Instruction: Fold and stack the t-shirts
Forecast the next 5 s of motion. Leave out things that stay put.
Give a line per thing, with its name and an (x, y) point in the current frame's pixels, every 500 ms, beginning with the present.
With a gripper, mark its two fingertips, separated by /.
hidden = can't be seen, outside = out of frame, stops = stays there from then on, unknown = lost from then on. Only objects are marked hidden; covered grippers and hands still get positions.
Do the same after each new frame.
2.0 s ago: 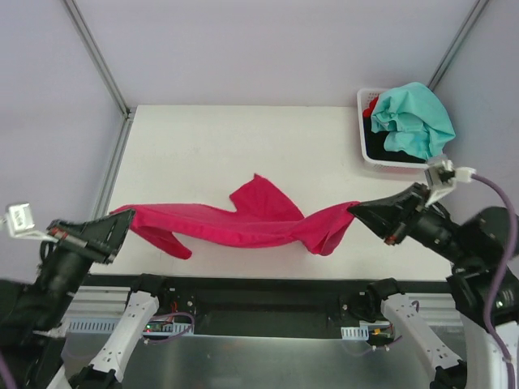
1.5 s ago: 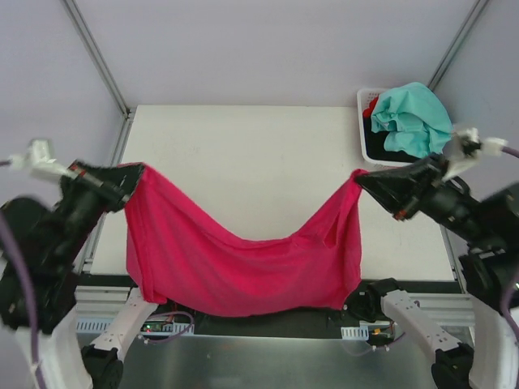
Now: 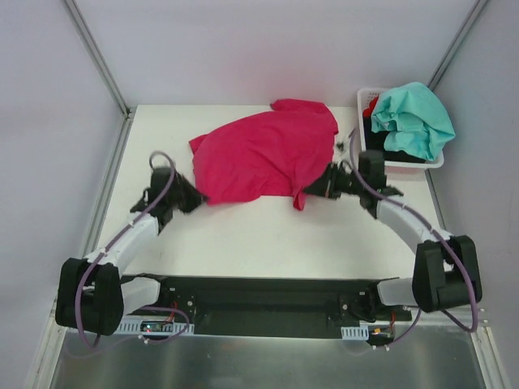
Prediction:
magenta t-shirt: (266, 154) (260, 199) (259, 206) (259, 208) stops
robot's left gripper: (208, 196)/(208, 196) (198, 248)/(198, 248) (188, 246)/(188, 245) (174, 250)/(192, 235) (192, 226)/(215, 210) (208, 202)/(230, 188) (199, 181)/(219, 165) (199, 171)/(218, 155) (183, 175)/(201, 159) (173, 168)/(191, 151) (170, 159)/(189, 142)
robot's right gripper: (302, 190)/(302, 190) (324, 244)/(324, 244) (330, 253)/(330, 253) (327, 250)/(346, 246) (303, 222)/(321, 219) (289, 177)/(302, 178) (290, 155)/(302, 159) (295, 147)/(304, 152) (299, 136)/(307, 140) stops

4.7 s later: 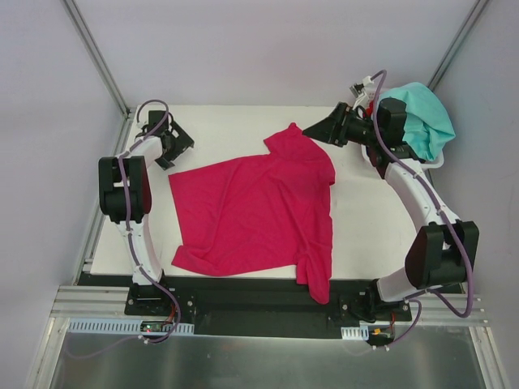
robot's left gripper: (173, 163)/(191, 146) (167, 159)/(186, 141) (177, 182)/(195, 164) (176, 170)/(194, 153) (167, 160)/(184, 142) (176, 151)/(194, 133) (197, 174)/(216, 158) (193, 175)/(213, 160) (183, 175)/(205, 162) (190, 186)/(214, 175) (206, 205)/(232, 196)
robot's right gripper: (303, 132)/(311, 134) (301, 139)/(309, 141) (302, 140)/(310, 141) (302, 140)/(310, 142) (301, 141)/(309, 143) (295, 123)/(301, 128) (303, 124)/(303, 135) (292, 145)/(306, 151) (308, 168)/(329, 166) (310, 189)/(332, 185) (315, 210)/(337, 209)

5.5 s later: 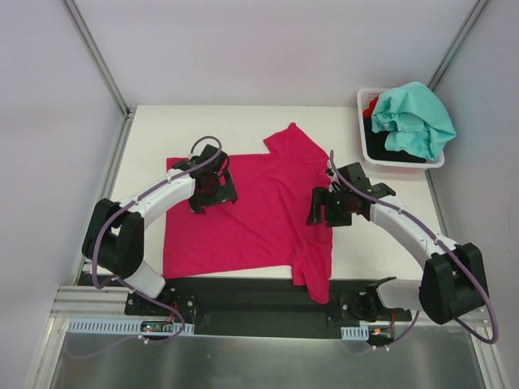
robot's left gripper: (206, 211)/(232, 202) (205, 211)/(232, 202) (205, 211)/(232, 202) (205, 211)/(232, 202) (205, 210)/(232, 202) (204, 210)/(231, 201) (204, 210)/(231, 201) (205, 212)/(232, 203) (208, 227)/(235, 220) stops
robot's right gripper: (307, 223)/(326, 225) (321, 221)/(342, 224) (322, 232)/(339, 234) (319, 233)/(329, 235) (317, 231)/(318, 231) (290, 222)/(291, 222) (272, 232)/(280, 231) (301, 225)/(312, 223) (326, 257)/(338, 257) (329, 268)/(341, 268) (327, 274)/(329, 274)

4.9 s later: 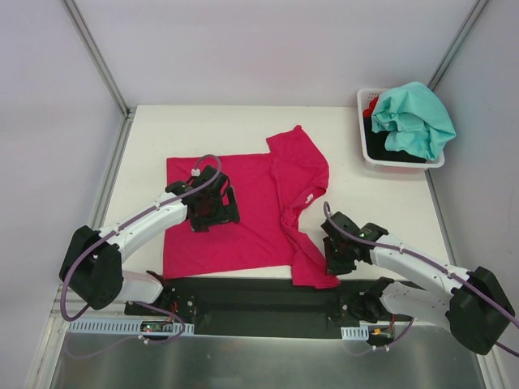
magenta t-shirt: (246, 208) (247, 209) (247, 210) (248, 211) (248, 211) (248, 211) (248, 211) (248, 211) (249, 212) (252, 214) (255, 216)
robot's right gripper: (327, 274)/(331, 274) (328, 277)/(328, 277) (331, 289)/(331, 289) (315, 296)/(328, 294) (314, 251)/(328, 251) (305, 227)/(312, 226) (301, 213)/(309, 212) (301, 220)/(308, 219) (310, 222)/(310, 222) (332, 222)/(332, 222) (324, 241)/(341, 237)

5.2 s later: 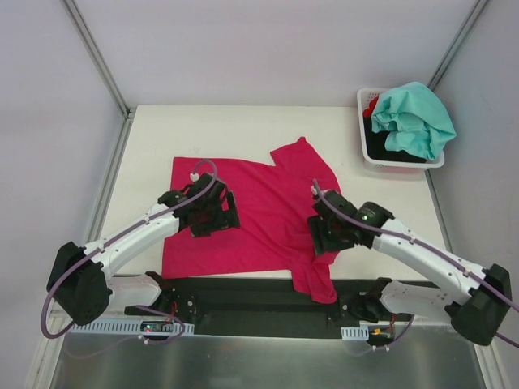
magenta t-shirt: (257, 217) (257, 217) (257, 217) (256, 216) (253, 212) (252, 206) stops
robot's left gripper: (211, 233)/(239, 226) (217, 249)/(246, 246) (218, 246)/(247, 242) (218, 245)/(248, 241) (206, 240)/(234, 232) (207, 245)/(235, 236) (210, 246)/(237, 238) (216, 246)/(243, 238) (217, 246)/(244, 238) (220, 242)/(247, 234) (220, 242)/(247, 234)
robot's right gripper: (316, 251)/(333, 247) (329, 286)/(344, 286) (325, 296)/(334, 295) (322, 287)/(322, 287) (318, 244)/(318, 244) (321, 188)/(321, 188) (301, 186)/(312, 184) (313, 181)/(323, 181) (308, 167)/(316, 168) (306, 176)/(314, 176) (305, 177)/(313, 178)

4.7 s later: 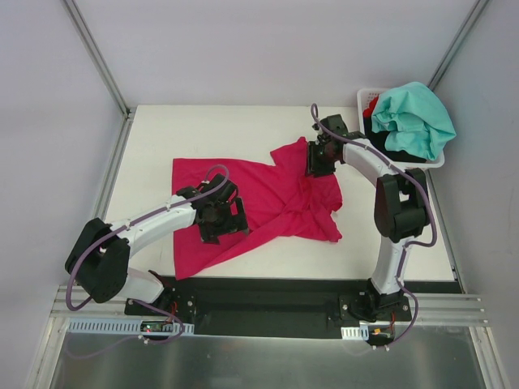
magenta t-shirt: (253, 204) (253, 204) (253, 204) (253, 204) (253, 204) (253, 204) (253, 204) (253, 204) (254, 203) (263, 189) (258, 162)
robot's left gripper: (220, 242)/(247, 234) (220, 242)/(247, 235) (198, 254)/(222, 239) (184, 267)/(208, 249) (180, 285)/(205, 266) (177, 283)/(199, 263) (176, 287)/(192, 273) (186, 277)/(189, 275) (188, 265)/(189, 265) (200, 157)/(200, 156) (174, 100)/(175, 100)
robot's right gripper: (306, 176)/(314, 176) (305, 178)/(308, 178) (312, 180)/(312, 180) (323, 174)/(323, 174) (321, 174)/(321, 174) (320, 174)/(320, 174) (319, 175)/(319, 175) (318, 173)/(318, 173) (318, 175)/(318, 175) (320, 142)/(320, 142) (353, 80)/(353, 80)

